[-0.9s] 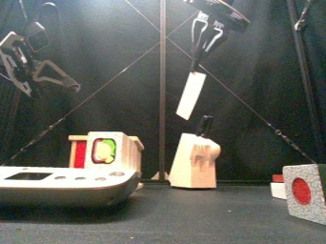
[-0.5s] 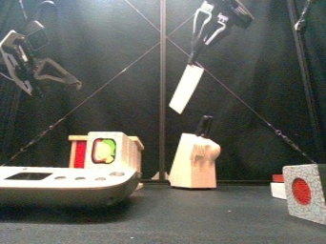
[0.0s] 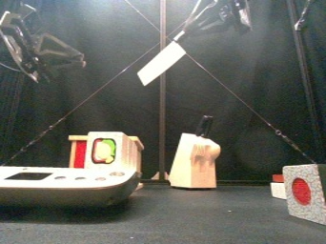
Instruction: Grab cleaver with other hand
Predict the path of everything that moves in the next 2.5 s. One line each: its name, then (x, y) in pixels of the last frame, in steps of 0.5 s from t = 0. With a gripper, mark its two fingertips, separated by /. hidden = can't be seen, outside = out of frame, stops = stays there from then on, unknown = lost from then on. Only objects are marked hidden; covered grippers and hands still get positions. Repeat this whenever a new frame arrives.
toy cleaver with white blade and black handle: (171, 54) (155, 20) (149, 19) (134, 11) (128, 9) (128, 9)
robot's left gripper: (80, 72)/(76, 62) (87, 50)/(76, 27) (96, 31)/(86, 7) (96, 26)/(83, 2) (99, 25)/(88, 4) (95, 15)/(92, 10)
robot's right gripper: (188, 23)/(196, 35) outside/(186, 8) outside/(180, 3) outside outside outside

